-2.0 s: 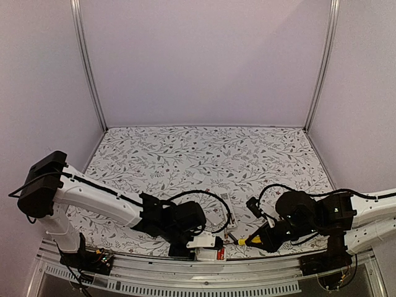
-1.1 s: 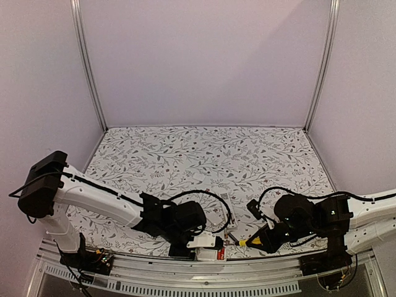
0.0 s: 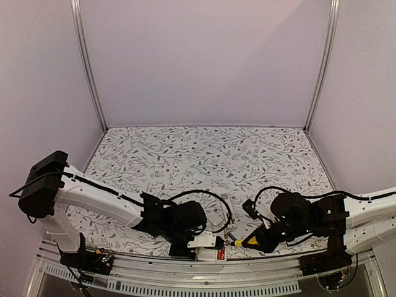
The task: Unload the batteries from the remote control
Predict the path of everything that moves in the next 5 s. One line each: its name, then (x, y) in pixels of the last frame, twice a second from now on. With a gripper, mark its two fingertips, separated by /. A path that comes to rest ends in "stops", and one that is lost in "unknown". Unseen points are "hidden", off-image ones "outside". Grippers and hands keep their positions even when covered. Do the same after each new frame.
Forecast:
white remote control: (205, 253) (205, 253) (205, 253) (205, 253) (206, 251) (209, 241) stops
yellow screwdriver: (241, 243) (239, 243) (238, 242) (238, 245) (243, 242) (244, 231) (244, 235) (239, 239) (237, 240) (236, 242) (236, 243)
robot's left gripper: (198, 244)/(196, 259) (198, 244)/(196, 259) (198, 244)/(196, 258) (198, 244)/(196, 258) (198, 241)/(196, 256) (188, 212)/(191, 233) (187, 198)/(198, 217) (193, 215)/(209, 233) (193, 221)/(209, 241) (194, 224)/(210, 244) (195, 226)/(210, 247)
robot's right gripper: (244, 243)/(246, 241) (244, 243)/(246, 241) (240, 244)/(242, 242) (240, 246)/(242, 244) (245, 244)/(247, 242) (247, 231)/(250, 229) (247, 238)/(249, 236) (242, 240)/(245, 239) (240, 241)/(243, 240) stops

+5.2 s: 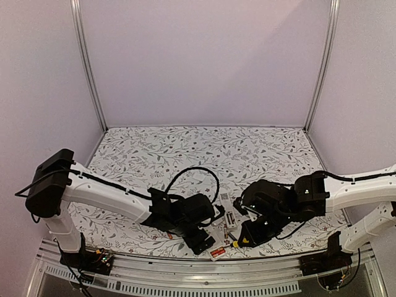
white remote control: (210, 241) (210, 241) (210, 241) (210, 241) (210, 241) (211, 241) (211, 241) (211, 241) (211, 241) (207, 233) (204, 227)
yellow screwdriver: (236, 244) (238, 244) (236, 241) (236, 238) (235, 242) (230, 241) (229, 239) (240, 247) (237, 255) (235, 240) (235, 222)
red battery: (217, 251) (217, 251) (215, 250) (213, 249) (213, 249) (214, 250) (216, 251) (216, 251) (216, 251) (215, 242) (214, 235)
red battery: (218, 254) (218, 254) (218, 254) (218, 254) (218, 254) (218, 254) (218, 254) (218, 254) (218, 254) (217, 244) (217, 236)
robot's left gripper: (196, 226)/(211, 247) (197, 227)/(212, 246) (197, 227)/(213, 245) (197, 227)/(213, 244) (197, 227)/(213, 244) (197, 226)/(214, 243) (192, 212)/(211, 229) (203, 209)/(220, 226) (202, 203)/(219, 218) (182, 196)/(201, 205) (181, 198)/(197, 208)
robot's right gripper: (240, 245)/(243, 244) (240, 245)/(244, 244) (240, 243)/(243, 242) (239, 238)/(242, 238) (238, 245)/(241, 244) (225, 245)/(229, 244) (233, 237)/(237, 237) (242, 250)/(245, 249) (239, 256)/(242, 255) (237, 239)/(240, 239) (235, 220)/(239, 220)

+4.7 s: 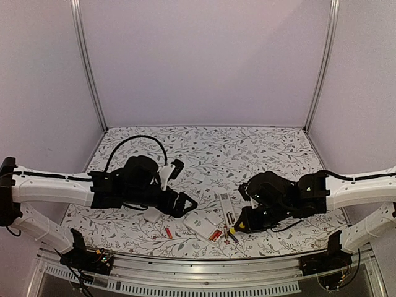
white remote control: (204, 227) (204, 227) (205, 228) (204, 229) (205, 230) (205, 233) (201, 236) (198, 224) (205, 203) (195, 221) (195, 238)
yellow screwdriver: (235, 229) (236, 215) (236, 209) (236, 207) (239, 204) (243, 199) (246, 192) (247, 189) (247, 189) (244, 201) (232, 223)
red battery: (214, 235) (214, 235) (216, 232) (216, 224) (216, 222) (215, 226) (211, 227) (208, 212) stops
red battery: (217, 236) (217, 236) (219, 233) (219, 224) (219, 221) (218, 224) (213, 226) hidden hidden (205, 212) (209, 232)
dark blue battery: (233, 238) (233, 238) (235, 237) (243, 237) stops
small white battery cover: (214, 218) (214, 218) (214, 218) (212, 212) (211, 210) (211, 210) (211, 210) (209, 201) stops
robot's left gripper: (178, 196)/(196, 205) (190, 203)/(202, 220) (198, 212)/(206, 226) (189, 226)/(196, 241) (190, 227)/(200, 247) (190, 234)/(197, 246) (186, 242)/(192, 243) (186, 234)/(187, 224) (193, 214)/(196, 208) (176, 226)/(185, 236) (178, 236)/(183, 249)
robot's right gripper: (236, 227)/(240, 227) (238, 213)/(241, 213) (239, 205)/(243, 205) (239, 205)/(243, 205) (241, 203)/(244, 203) (246, 197)/(250, 198) (250, 190)/(253, 190) (250, 187)/(253, 188) (251, 187)/(254, 188) (246, 201)/(249, 201) (233, 222)/(236, 222)

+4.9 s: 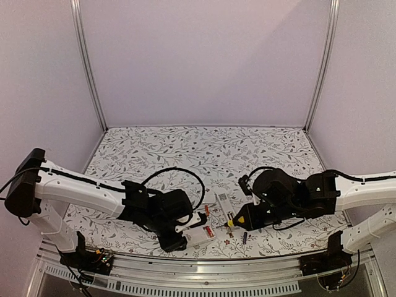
white remote control: (195, 237) (195, 242) (195, 242) (195, 243) (194, 243) (193, 239) (189, 217) (190, 212) (193, 220) (196, 232) (195, 239)
yellow screwdriver: (233, 222) (225, 229) (226, 230) (228, 232) (231, 232) (235, 231) (241, 219) (245, 214) (246, 214) (249, 212) (253, 207)
red battery: (209, 231) (211, 238) (211, 238) (211, 238) (211, 238) (208, 234) (201, 212) (206, 220) (220, 250) (223, 257) (223, 259)
robot's left gripper: (178, 235)/(184, 248) (179, 238)/(183, 252) (180, 239)/(184, 253) (180, 239)/(184, 253) (178, 239)/(181, 254) (178, 234)/(182, 249) (169, 199)/(169, 214) (175, 199)/(171, 212) (181, 208)/(175, 221) (183, 218)/(182, 234) (182, 230)/(181, 246)
robot's right gripper: (235, 221)/(238, 220) (227, 227)/(230, 227) (230, 228)/(234, 228) (230, 229)/(233, 229) (229, 230)/(232, 230) (234, 227)/(236, 227) (244, 214)/(245, 214) (249, 214)/(251, 214) (249, 212)/(250, 212) (251, 211)/(253, 212) (257, 206)/(259, 207)

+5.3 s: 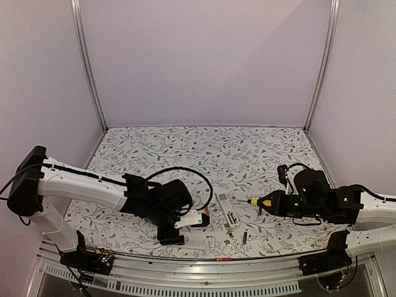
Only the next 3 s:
yellow screwdriver: (256, 202) (253, 201) (249, 215) (248, 220) stops
robot's left gripper: (182, 226)/(183, 244) (184, 184)/(197, 198) (171, 158)/(188, 164) (139, 138)/(155, 139) (80, 153)/(96, 147) (86, 158)/(105, 156) unknown
robot's right gripper: (259, 201)/(262, 202) (257, 200)/(260, 201) (248, 200)/(266, 206) (251, 168)/(272, 174) (311, 146)/(329, 155) (320, 160)/(339, 168) unknown

